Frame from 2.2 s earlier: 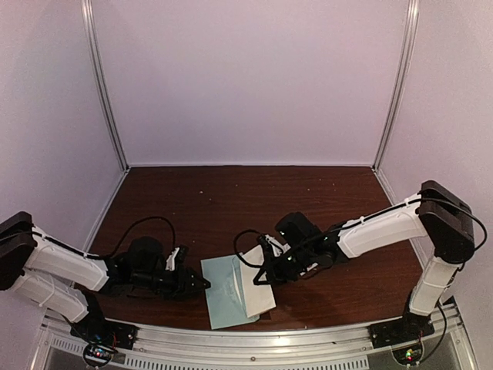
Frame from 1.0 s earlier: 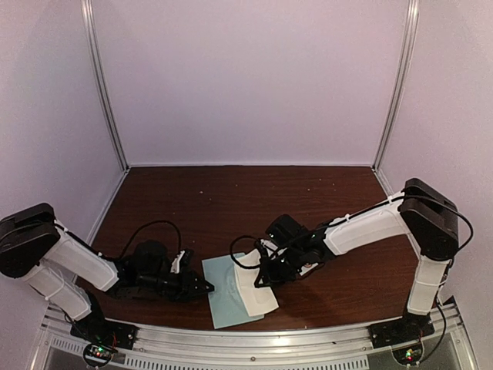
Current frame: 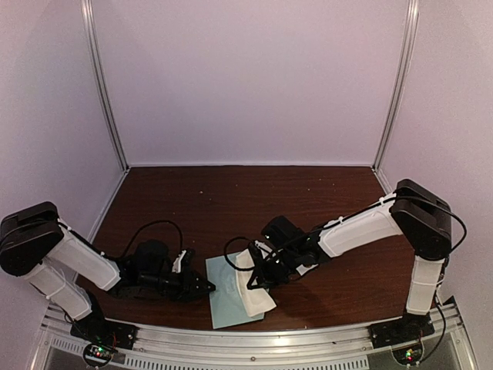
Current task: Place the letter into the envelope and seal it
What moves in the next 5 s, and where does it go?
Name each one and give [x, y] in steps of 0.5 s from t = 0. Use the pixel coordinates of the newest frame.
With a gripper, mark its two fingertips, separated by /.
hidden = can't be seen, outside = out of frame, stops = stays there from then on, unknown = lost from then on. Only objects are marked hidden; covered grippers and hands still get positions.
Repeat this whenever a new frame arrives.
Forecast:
folded white letter: [250, 283] [251, 280] [252, 278] [259, 273] [256, 274] [254, 276] [251, 277] [246, 279] stops
light blue envelope: [235, 290] [236, 285] [236, 284] [235, 282] [236, 282] [236, 281] [237, 281] [223, 286] [218, 288] stops
robot's left gripper: [209, 292]/[215, 288] [209, 292]/[215, 288] [209, 292]/[215, 288] [209, 292]/[215, 288] [210, 292]/[216, 288] [212, 293]/[217, 289] [213, 294]/[218, 290] [210, 285]/[221, 281] [203, 271]/[222, 270] [185, 279]/[204, 276] [192, 283]/[201, 281]
robot's right gripper: [248, 287]/[248, 287] [250, 283]/[250, 283] [251, 281]/[251, 281] [260, 275]/[260, 275] [260, 275]/[260, 275] [253, 279]/[253, 279] [249, 280]/[249, 280] [247, 282]/[247, 282] stops

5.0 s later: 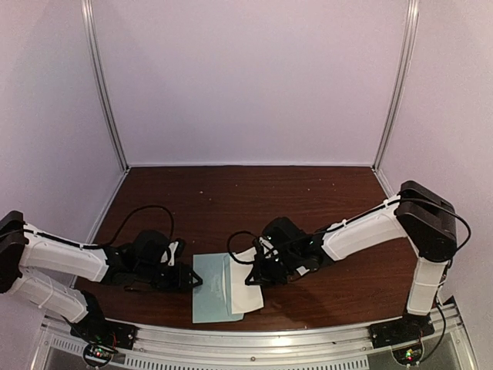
folded white letter: [244, 280] [239, 281] [234, 282] [236, 277] [247, 251] [253, 225] [248, 248] [250, 256] [250, 218] [250, 182] [252, 185]
robot's left gripper: [192, 283]/[201, 281] [196, 284]/[203, 282] [198, 286]/[205, 284] [200, 285]/[206, 284] [204, 246]/[216, 243] [218, 223]/[224, 224] [215, 203]/[221, 207] [229, 228]/[229, 228] [222, 195]/[222, 195] [213, 169]/[213, 169] [209, 175]/[211, 176]
robot's right gripper: [246, 283]/[246, 283] [243, 284]/[243, 284] [237, 285]/[237, 285] [235, 285]/[235, 285] [251, 246]/[251, 246] [253, 226]/[253, 226] [249, 252]/[249, 252] [251, 260]/[251, 260] [271, 226]/[279, 224] [270, 204]/[271, 205] [270, 200]/[270, 200]

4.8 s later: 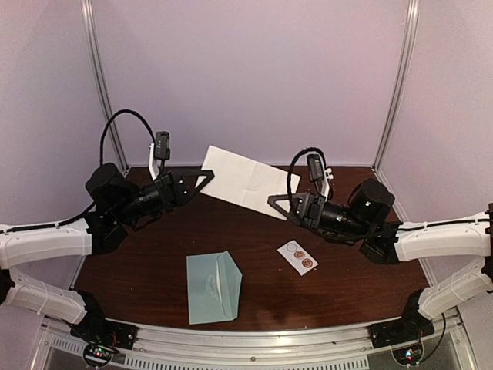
folded white letter: [248, 183] [259, 189] [256, 212] [253, 235] [252, 233] [254, 212] [255, 185] [250, 182] [249, 183] [252, 188] [255, 241]
robot's left gripper: [212, 173]/[212, 173] [189, 166]/[200, 169] [228, 204]/[236, 217] [242, 224]/[246, 233] [247, 234]/[248, 238] [246, 231]/[246, 231] [241, 180]/[241, 180] [233, 177]/[233, 177] [233, 177]/[233, 177] [217, 191]/[229, 193] [187, 266]/[206, 264]
robot's right gripper: [269, 199]/[269, 199] [277, 198]/[277, 198] [276, 236]/[276, 236] [275, 247]/[275, 247] [275, 247]/[275, 247] [272, 237]/[281, 229] [268, 208]/[275, 208] [255, 185]/[258, 186] [250, 184]/[252, 184] [253, 184]/[253, 184] [260, 238]/[260, 238]

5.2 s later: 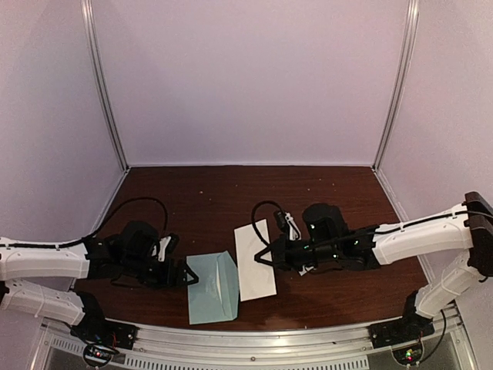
folded white letter: [256, 260] [247, 271] [241, 279] [239, 281] [236, 281] [231, 281] [225, 282] [229, 282] [236, 281] stops
light blue envelope: [213, 288] [213, 288] [212, 288] [210, 288] [210, 288] [212, 288] [214, 288] [220, 287] [225, 286] stops
robot's left gripper: [180, 282]/[198, 279] [177, 289]/[189, 286] [180, 288]/[190, 284] [182, 290]/[191, 287] [184, 290]/[192, 287] [186, 289]/[194, 287] [187, 289]/[195, 287] [187, 288]/[195, 286] [184, 282]/[192, 279] [189, 284]/[196, 282] [194, 285]/[199, 284]
robot's right gripper: [256, 257]/[256, 257] [244, 270]/[244, 270] [241, 276]/[241, 276] [240, 278]/[240, 278] [239, 279]/[239, 279] [232, 279]/[232, 279] [227, 282]/[227, 282] [224, 280]/[228, 281] [244, 274]/[253, 274] [250, 275]/[254, 275] [246, 278]/[250, 278]

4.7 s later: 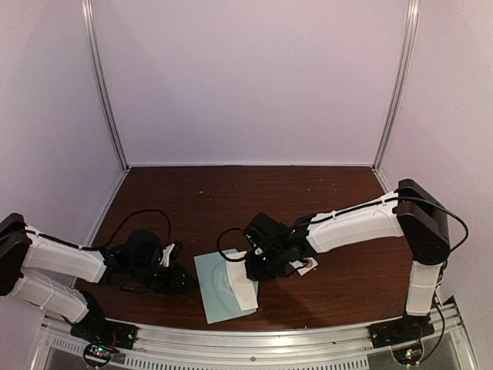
folded white letter: [237, 281] [233, 283] [227, 284] [223, 284] [222, 284] stops
robot's right gripper: [248, 276]/[252, 276] [245, 279]/[248, 279] [238, 279]/[241, 279] [232, 278]/[236, 278] [231, 274]/[240, 275] [230, 277]/[240, 277] [229, 278]/[237, 279] [226, 279]/[233, 280] [223, 277]/[229, 278] [222, 277]/[230, 278] [232, 280]/[240, 280]

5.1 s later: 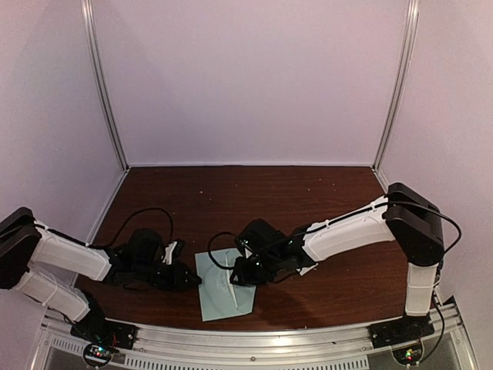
folded white letter: [219, 284] [219, 284] [219, 284] [226, 282] [238, 280] [242, 281] [242, 281] hidden hidden hidden hidden
light blue envelope: [224, 284] [223, 284] [223, 284] [231, 283] [244, 281] [246, 282] [245, 282] stops
robot's left gripper: [195, 283]/[201, 281] [197, 283]/[202, 281] [198, 282]/[203, 281] [202, 281]/[207, 279] [225, 271]/[230, 269] [226, 260]/[231, 259] [233, 270]/[237, 270] [232, 275]/[235, 275] [232, 275]/[235, 275] [229, 268]/[234, 267] [189, 196]/[203, 196]
robot's right gripper: [231, 281]/[238, 281] [229, 284]/[235, 284] [227, 284]/[231, 284] [226, 272]/[236, 272] [278, 239]/[289, 241] [295, 269]/[301, 270] [275, 281]/[278, 281] [253, 276]/[255, 277] [245, 281]/[247, 281] [246, 275]/[251, 275] [286, 241]/[295, 244]

